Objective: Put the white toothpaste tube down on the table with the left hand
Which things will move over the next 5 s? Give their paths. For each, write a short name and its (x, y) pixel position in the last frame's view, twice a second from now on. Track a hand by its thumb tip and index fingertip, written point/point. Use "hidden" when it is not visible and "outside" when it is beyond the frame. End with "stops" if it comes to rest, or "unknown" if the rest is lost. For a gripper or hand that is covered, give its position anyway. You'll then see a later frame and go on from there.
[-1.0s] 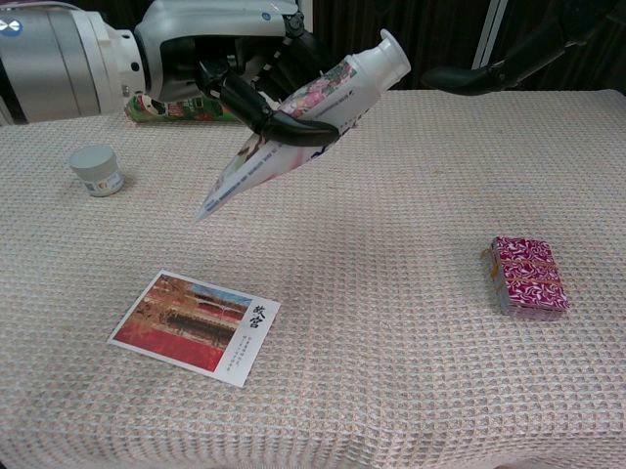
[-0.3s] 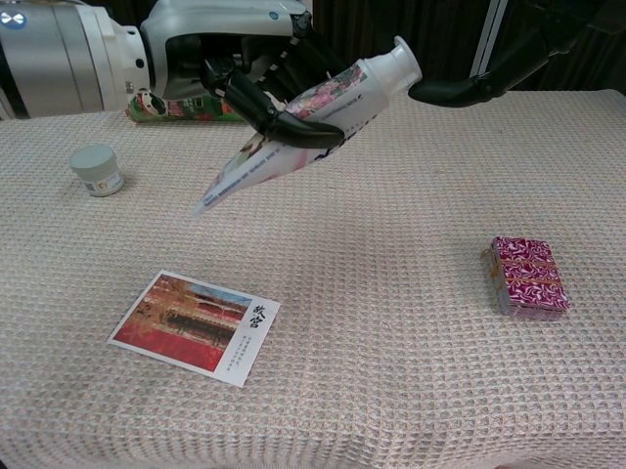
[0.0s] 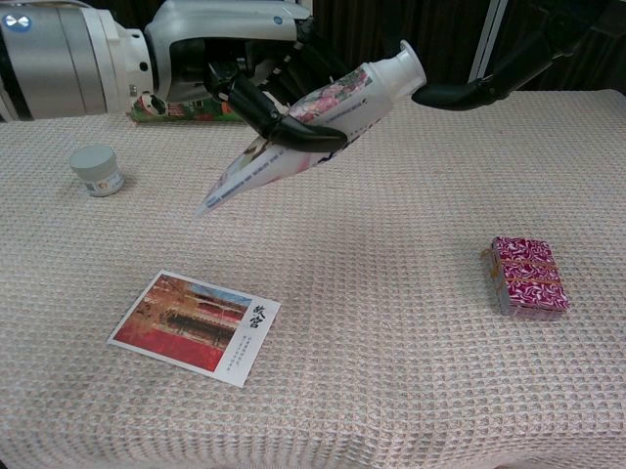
white floral toothpaste tube: (316, 123) (311, 126) (305, 113) (303, 112) (304, 106) (306, 102) (295, 100) (271, 139) (255, 192) (260, 200) (259, 203)
left robot hand: (346, 141)/(352, 97) (341, 146)/(348, 100) (335, 132)/(335, 88) (335, 123)/(331, 83) (332, 117)/(335, 78) (331, 112)/(334, 74) (321, 109)/(324, 74) (292, 150)/(292, 115) (258, 178)/(267, 150) (210, 125)/(238, 86) outside
right robot hand: (412, 96)/(393, 51) (403, 98)/(385, 54) (389, 78)/(378, 37) (388, 66)/(380, 23) (405, 74)/(399, 34) (421, 76)/(429, 46) (446, 82)/(447, 43) (546, 57)/(533, 0) outside outside outside

